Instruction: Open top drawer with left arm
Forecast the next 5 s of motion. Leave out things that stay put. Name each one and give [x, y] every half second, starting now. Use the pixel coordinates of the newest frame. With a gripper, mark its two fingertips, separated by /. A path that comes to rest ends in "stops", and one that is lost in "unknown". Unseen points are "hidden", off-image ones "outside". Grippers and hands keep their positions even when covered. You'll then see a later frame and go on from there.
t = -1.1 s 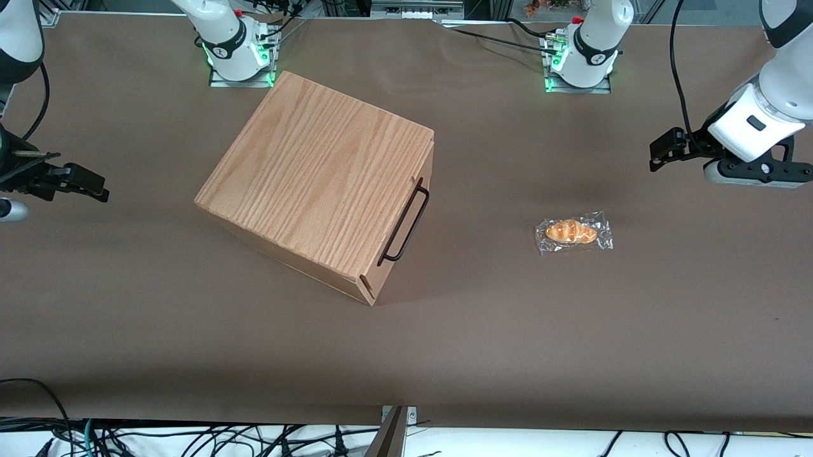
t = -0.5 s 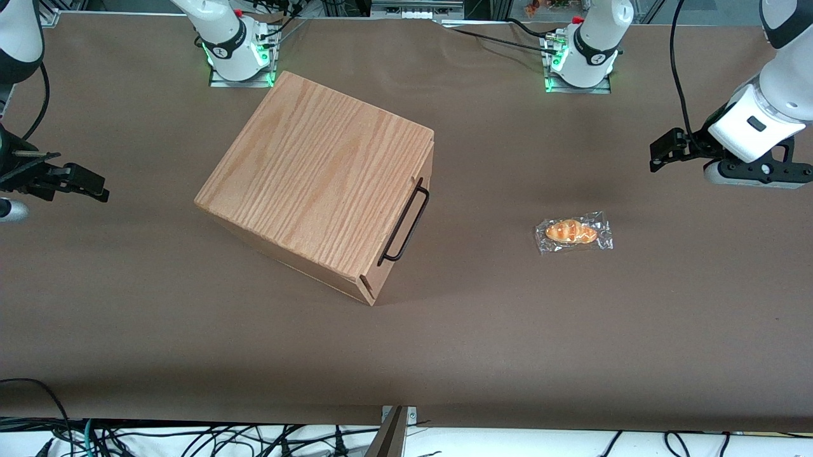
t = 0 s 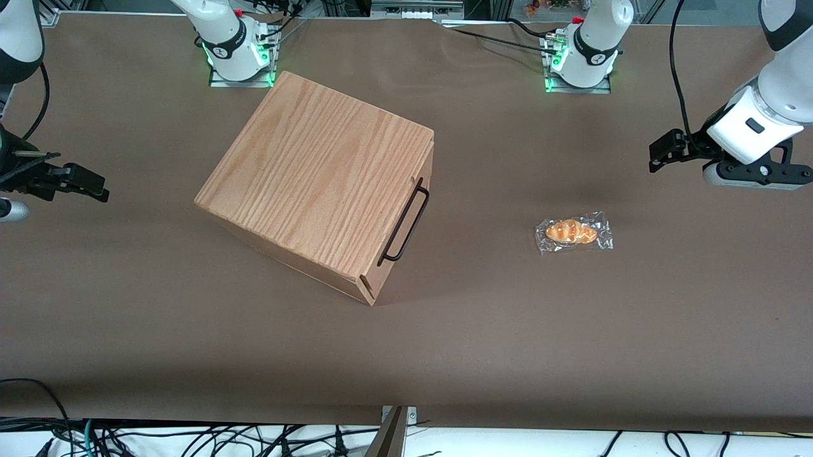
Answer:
wooden top drawer with black handle: [348, 194] [348, 194] [348, 194] [348, 194] [348, 194] [348, 194] [348, 194] [348, 194] [350, 195] [362, 200] [394, 214]
gripper: [652, 168]/[702, 171] [652, 167]/[702, 170] [650, 162]/[699, 166] [594, 157]/[641, 168] [519, 193]/[560, 211] [452, 221]/[490, 242] [414, 227]/[450, 249] [404, 224]/[438, 246] [406, 228]/[440, 249] [417, 234]/[451, 254] [455, 250]/[490, 268]

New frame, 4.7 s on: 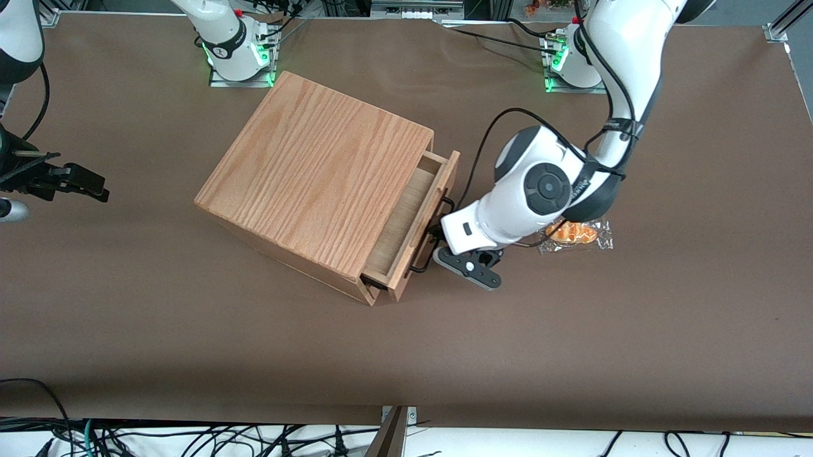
wooden top drawer with black handle: [375, 206] [406, 219] [417, 223] [426, 227] stops
gripper: [431, 239]/[466, 259] [467, 254]/[503, 272] [483, 259]/[518, 277] [487, 259]/[522, 277] [487, 259]/[522, 276] [487, 253]/[523, 268] [536, 227]/[578, 245] [625, 195]/[675, 208] [660, 184]/[712, 189] [658, 174]/[709, 178] [659, 174]/[710, 178]

